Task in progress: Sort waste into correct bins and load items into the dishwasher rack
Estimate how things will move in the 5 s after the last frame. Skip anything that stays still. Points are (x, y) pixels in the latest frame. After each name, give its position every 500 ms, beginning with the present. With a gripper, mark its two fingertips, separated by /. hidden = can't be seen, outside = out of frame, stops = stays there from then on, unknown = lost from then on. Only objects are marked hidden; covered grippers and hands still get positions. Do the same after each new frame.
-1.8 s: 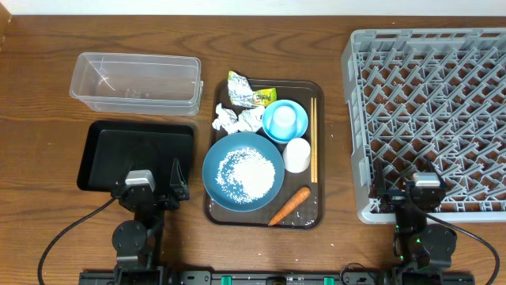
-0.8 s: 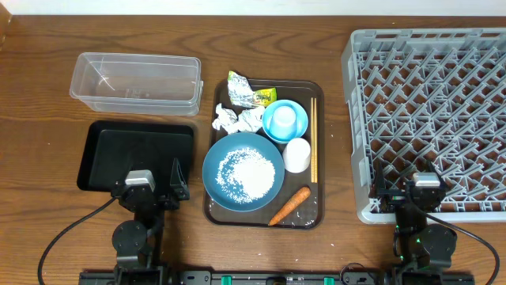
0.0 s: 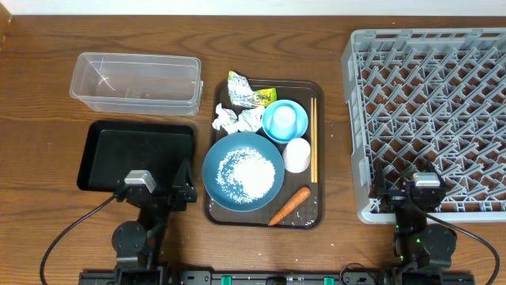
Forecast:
large blue plate: (244, 172) (244, 172) (244, 172) (244, 172) (244, 172) (244, 172) (244, 172) (243, 171) (240, 167) (240, 164) (218, 148)
white rice: (248, 175) (248, 175) (248, 175) (248, 175) (248, 175) (248, 175) (248, 175) (247, 174) (243, 169) (245, 168) (221, 155)
robot's left gripper: (149, 162)/(185, 161) (176, 166)/(205, 169) (169, 169)/(205, 161) (218, 166)/(255, 178) (239, 172)/(277, 189) (249, 171)/(283, 186) (258, 183)/(285, 197) (265, 186)/(280, 194) (272, 190)/(274, 191) (276, 182)/(277, 182) (260, 159)/(261, 160)

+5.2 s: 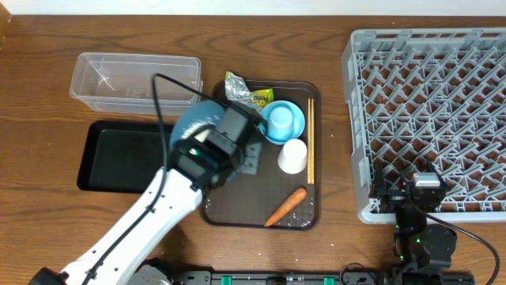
large blue plate: (207, 140) (177, 127) (164, 128) (157, 125) (150, 127) (144, 131) (136, 134) (128, 135) (128, 135) (128, 137) (134, 142)
white rice: (209, 148) (178, 142) (164, 149) (154, 152) (148, 157) (144, 164) stops
robot's left gripper: (243, 146)/(244, 147) (209, 114)/(210, 114) (185, 107)/(186, 107) (166, 102)/(166, 102) (150, 112)/(150, 111) (133, 113)/(133, 112) (121, 112)/(121, 111) (113, 112)/(113, 112) (113, 111)/(112, 111) (114, 114)/(114, 114) (117, 117)/(117, 116)

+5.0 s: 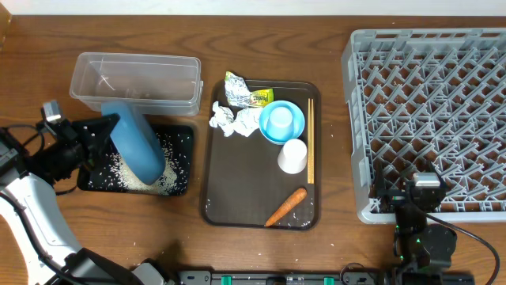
large blue plate: (134, 142) (140, 141) (168, 152) (210, 172) (233, 171) (240, 175) stops
robot's left gripper: (117, 117)/(117, 116) (124, 116)/(124, 115) (179, 133)/(179, 133) (251, 163)/(251, 163) (270, 170)/(271, 171) (261, 171)/(282, 172) (255, 172)/(277, 177) (274, 191)/(298, 209) (260, 166)/(286, 180) (151, 148)/(184, 133) (185, 125)/(217, 116)

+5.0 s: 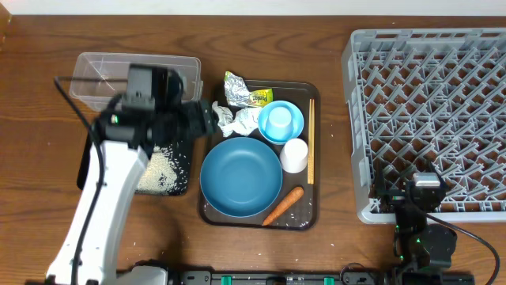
crumpled white napkin: (235, 120) (235, 120) (235, 120) (236, 120) (238, 114) (239, 108) (234, 94) (172, 61) (156, 86) (154, 93) (153, 93)
robot's left gripper: (185, 125)/(217, 116) (215, 111)/(247, 109) (215, 123)/(244, 123) (222, 123)/(242, 124) (232, 128)/(240, 129) (233, 117)/(236, 117) (232, 109)/(233, 108) (165, 72)/(166, 72) (146, 82)/(161, 71) (206, 69)/(228, 63) (225, 78)/(247, 76)

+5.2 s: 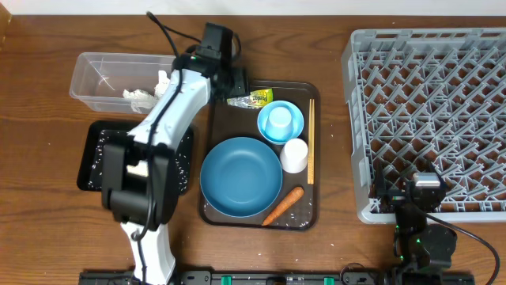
robot's left gripper: (225, 90)/(246, 86) (237, 104)/(256, 96) (234, 107)/(252, 96) (237, 109)/(256, 103) (240, 111)/(251, 108) (245, 109)/(246, 109) (240, 89)/(252, 87) (236, 102)/(260, 100) (235, 100)/(259, 101) (238, 101)/(250, 102) (244, 101)/(244, 101)

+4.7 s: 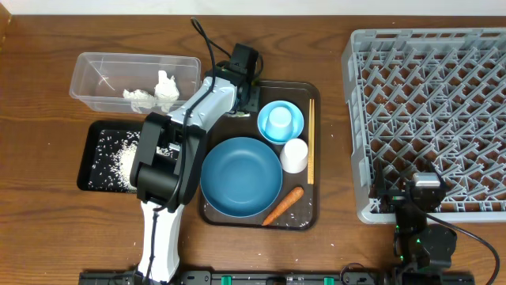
yellow and silver foil wrapper: (241, 95) (236, 93) hidden (150, 85) (154, 90) (149, 87) stops
robot's left gripper: (243, 101)/(245, 101) (244, 92)/(244, 92) (227, 55)/(228, 55) (146, 60)/(147, 59) (140, 70)/(152, 50) (96, 100)/(117, 65) (55, 139)/(74, 98) stops
robot's right gripper: (379, 161)/(424, 161) (379, 161)/(424, 161) (379, 161)/(424, 161) (379, 161)/(424, 161) (379, 161)/(424, 161) (379, 161)/(424, 161) (379, 161)/(424, 161) (346, 179)/(372, 159) (355, 169)/(376, 151) (314, 142)/(346, 137) (286, 141)/(325, 133)

